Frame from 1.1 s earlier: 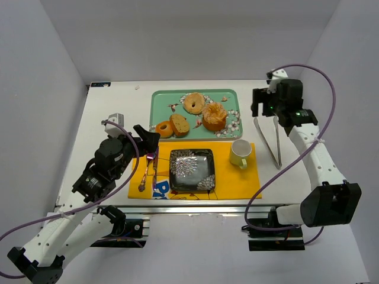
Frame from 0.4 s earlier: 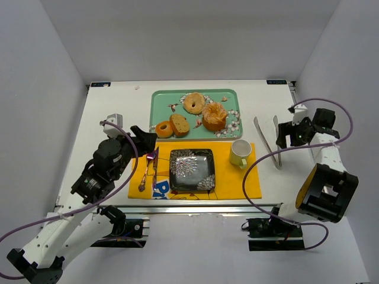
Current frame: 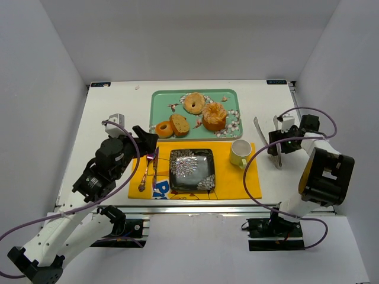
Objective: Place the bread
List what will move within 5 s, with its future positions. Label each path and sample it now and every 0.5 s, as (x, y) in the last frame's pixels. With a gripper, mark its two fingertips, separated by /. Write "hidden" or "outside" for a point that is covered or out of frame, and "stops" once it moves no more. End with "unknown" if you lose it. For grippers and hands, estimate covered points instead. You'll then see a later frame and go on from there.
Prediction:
metal tongs: (271, 143) (270, 141) (269, 138) (237, 108) (208, 117) (198, 127) (197, 130) (198, 131) (204, 135) (215, 167) (215, 171)
slice of bread: (179, 125) (179, 125) (179, 125) (179, 125) (179, 125) (179, 125) (179, 125) (178, 123) (177, 123) (186, 161) (189, 173)
robot's left gripper: (140, 138)/(156, 135) (141, 138)/(157, 135) (141, 138)/(157, 135) (137, 137)/(153, 133) (131, 140)/(146, 135) stops
robot's right gripper: (268, 152)/(283, 147) (265, 145)/(279, 142) (269, 144)/(271, 143) (237, 109)/(242, 105) (206, 123)/(211, 117) (197, 134)/(201, 127) (196, 135)/(201, 128) (200, 136)/(201, 134) (203, 134)/(205, 133) (222, 176)/(223, 174) (221, 181)/(223, 172)

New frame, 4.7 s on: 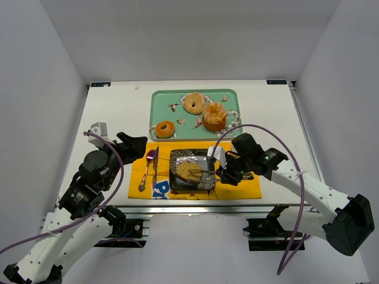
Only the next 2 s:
metal tongs: (216, 175) (214, 168) (237, 133) (264, 133) (275, 143)
robot's left gripper: (130, 141)/(145, 137) (130, 142)/(145, 137) (133, 140)/(148, 136) (138, 138)/(153, 135) (139, 138)/(154, 134)
robot's right gripper: (221, 182)/(223, 173) (221, 178)/(222, 169) (226, 141)/(229, 137) (276, 130)/(280, 130) (270, 149)/(280, 150)

